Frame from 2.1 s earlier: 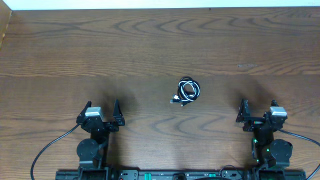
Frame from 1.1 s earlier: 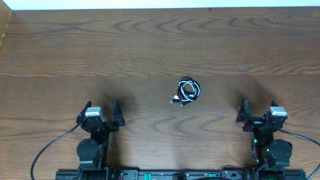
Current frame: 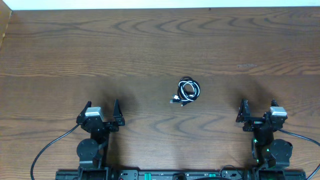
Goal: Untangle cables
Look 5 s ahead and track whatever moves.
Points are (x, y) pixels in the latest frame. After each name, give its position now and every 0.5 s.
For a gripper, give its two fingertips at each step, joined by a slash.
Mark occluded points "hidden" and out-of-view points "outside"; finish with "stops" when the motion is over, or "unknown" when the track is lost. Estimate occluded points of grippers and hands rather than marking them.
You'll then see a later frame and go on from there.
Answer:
white cable: (188, 91) (188, 91) (188, 91) (188, 91) (190, 94) (194, 97) (197, 101) (201, 103) (205, 106) (205, 110) (206, 115)
black cable: (188, 92) (188, 92) (188, 92) (188, 92) (190, 94) (193, 96) (195, 99) (199, 102) (203, 106) (204, 110) (204, 113)
black cable: (187, 91) (187, 91) (187, 91) (187, 91) (190, 93) (192, 96) (195, 98) (199, 102) (203, 105) (204, 109) (204, 113)
robot's left gripper: (91, 102)/(117, 101) (96, 108)/(120, 105) (101, 102)/(124, 98) (105, 91)/(128, 87) (148, 75)/(168, 76) (173, 87)/(188, 91) (190, 96)/(191, 96) (200, 100)/(201, 101) (203, 105)/(204, 105) (202, 110)/(203, 110) (205, 111)/(205, 111)
robot's right gripper: (243, 99)/(270, 101) (243, 100)/(270, 102) (242, 100)/(269, 103) (230, 96)/(254, 96) (226, 96)/(249, 96) (226, 96)/(249, 96) (226, 96)/(244, 97) (214, 104)/(226, 105) (215, 101)/(221, 102) (206, 110)/(214, 109) (209, 106)/(213, 106)

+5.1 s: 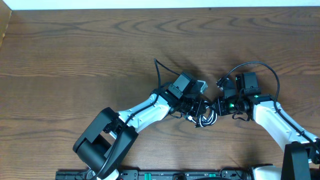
white cable: (206, 116) (204, 120) (204, 118) (205, 114) (193, 106) (185, 102) (191, 101) (197, 102) (200, 101) (212, 102) (205, 102)
black cable: (205, 114) (203, 116) (203, 114) (204, 112) (192, 105) (184, 101) (189, 101) (196, 101) (199, 100) (213, 100) (207, 101)
black cable: (205, 114) (203, 115) (204, 114) (206, 112) (194, 103) (186, 97) (191, 98) (197, 98) (201, 98) (215, 99) (208, 101)
robot's left gripper: (205, 111)/(206, 111) (202, 114)/(202, 114) (195, 116)/(196, 116) (187, 115)/(188, 116) (173, 90)/(184, 93) (173, 98)/(183, 101) (180, 100)/(180, 100) (194, 98)/(195, 98) (204, 95)/(204, 95) (193, 101)/(194, 101) (196, 106)/(200, 108)
robot's right gripper: (210, 106)/(213, 106) (210, 110)/(213, 109) (216, 112)/(216, 112) (254, 114)/(256, 116) (224, 100)/(237, 104) (222, 100)/(236, 104) (221, 100)/(236, 104) (208, 103)/(218, 103) (203, 103)/(207, 102) (222, 109)/(222, 109) (204, 98)/(204, 98)

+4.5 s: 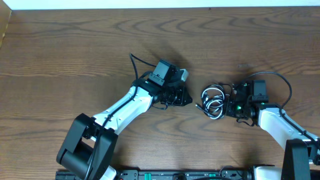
white cable: (213, 102) (205, 102) (196, 102) (196, 102) (198, 102) (199, 103) (194, 105) (193, 99) (192, 93) (191, 95) (187, 99)
black cable: (214, 100) (206, 101) (198, 102) (199, 100) (202, 98) (205, 96) (203, 98) (199, 94) (194, 90) (193, 92) (188, 95)
black cable: (216, 100) (207, 101) (198, 102) (196, 99) (196, 95) (195, 92) (193, 106) (190, 103) (187, 98) (185, 99) (180, 102)
robot's left gripper: (191, 101)/(192, 101) (196, 107)/(200, 108) (199, 109)/(204, 112) (193, 99)/(193, 99) (159, 81)/(160, 81) (166, 87)/(173, 88) (187, 95)/(196, 99) (199, 95)/(200, 96) (194, 85)/(194, 85) (191, 88)/(192, 88) (183, 86)/(184, 86)
robot's right gripper: (222, 108)/(222, 108) (204, 98)/(204, 98) (201, 98)/(201, 98) (215, 107)/(215, 107) (235, 109)/(235, 109) (211, 92)/(211, 92) (207, 94)/(207, 94) (207, 95)/(207, 95) (216, 96)/(220, 98) (206, 95)/(207, 94) (196, 103)/(198, 101)

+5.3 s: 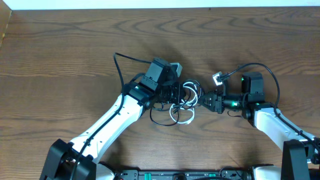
white cable: (186, 102) (184, 103) (181, 101) (181, 101) (182, 105) (184, 107) (187, 109) (195, 110) (195, 99) (180, 100) (171, 99)
black cable: (185, 96) (184, 97) (181, 95) (180, 96) (179, 102) (179, 104) (182, 104) (197, 101) (209, 94) (200, 98) (188, 99)
black cable: (177, 103) (176, 104) (174, 101) (173, 102) (174, 106) (175, 107) (178, 108) (195, 98) (209, 84) (200, 87) (193, 88)
robot's left gripper: (185, 94)/(185, 94) (185, 95)/(186, 96) (179, 89)/(180, 89) (183, 92)/(184, 92) (187, 98)/(187, 98) (186, 99)/(187, 99) (190, 98)/(190, 99) (181, 107)/(182, 107) (178, 105)/(179, 105) (167, 80)/(167, 80) (154, 98)/(166, 99)
robot's right gripper: (196, 99)/(198, 97) (196, 94)/(198, 92) (196, 97)/(197, 96) (196, 96)/(198, 95) (197, 92)/(199, 91) (198, 92)/(200, 92) (195, 98)/(195, 98) (240, 99)/(240, 99) (248, 78)/(249, 79) (234, 89)/(245, 91) (227, 91)/(236, 92)

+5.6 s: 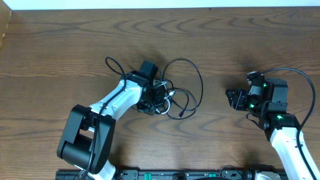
white cable: (162, 98) (164, 95) (166, 93) (167, 95) (173, 96) (186, 87) (195, 86) (195, 96) (153, 91) (123, 78) (174, 72)
black cable: (174, 100) (173, 99) (173, 98) (174, 98) (178, 97) (191, 96) (203, 100) (209, 104) (181, 95) (138, 71) (180, 78)
black cable: (183, 89) (184, 88) (185, 87) (185, 87) (185, 86) (196, 86) (208, 88) (218, 94) (239, 94) (286, 84) (255, 92)
robot's left gripper: (156, 109)/(163, 106) (162, 99)/(163, 98) (146, 93)/(154, 92) (153, 100)/(161, 100) (162, 99)/(162, 99) (188, 75)/(188, 76) (196, 80)/(197, 80) (193, 92)/(194, 92) (128, 80)/(129, 80) (120, 66)/(121, 66) (181, 80)/(181, 80)
robot's right gripper: (227, 91)/(236, 93) (227, 93)/(236, 94) (227, 93)/(236, 95) (227, 93)/(236, 95) (227, 93)/(236, 95) (217, 89)/(227, 88) (200, 90)/(207, 82) (237, 96)/(237, 96) (276, 102)/(276, 102) (286, 93)/(286, 93) (228, 79)/(235, 77)

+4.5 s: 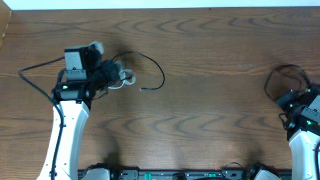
white cable: (123, 78) (174, 72) (186, 82) (193, 89) (194, 88) (196, 86) (199, 86) (199, 86) (203, 85) (206, 92) (209, 96)
black cable: (138, 71) (180, 78) (193, 102) (194, 103) (193, 102) (194, 102) (194, 102) (194, 102) (194, 102) (179, 93) (167, 87)
black cable: (286, 84) (255, 92) (230, 104) stops
robot's left gripper: (120, 66)/(121, 66) (181, 80)/(181, 80) (180, 80)/(180, 81) (190, 89)/(190, 89) (188, 87)/(188, 87) (194, 83)/(194, 84) (195, 85)/(196, 85) (198, 84)/(199, 84) (203, 86)/(204, 86) (180, 95)/(181, 96) (144, 77)/(145, 77)
robot's right gripper: (286, 93)/(286, 93) (228, 79)/(235, 77) (220, 85)/(228, 83) (205, 94)/(210, 88) (200, 97)/(205, 90) (201, 96)/(205, 91) (200, 95)/(203, 90) (196, 97)/(198, 93) (197, 95)/(197, 95) (232, 103)/(232, 103) (273, 109)/(273, 109)

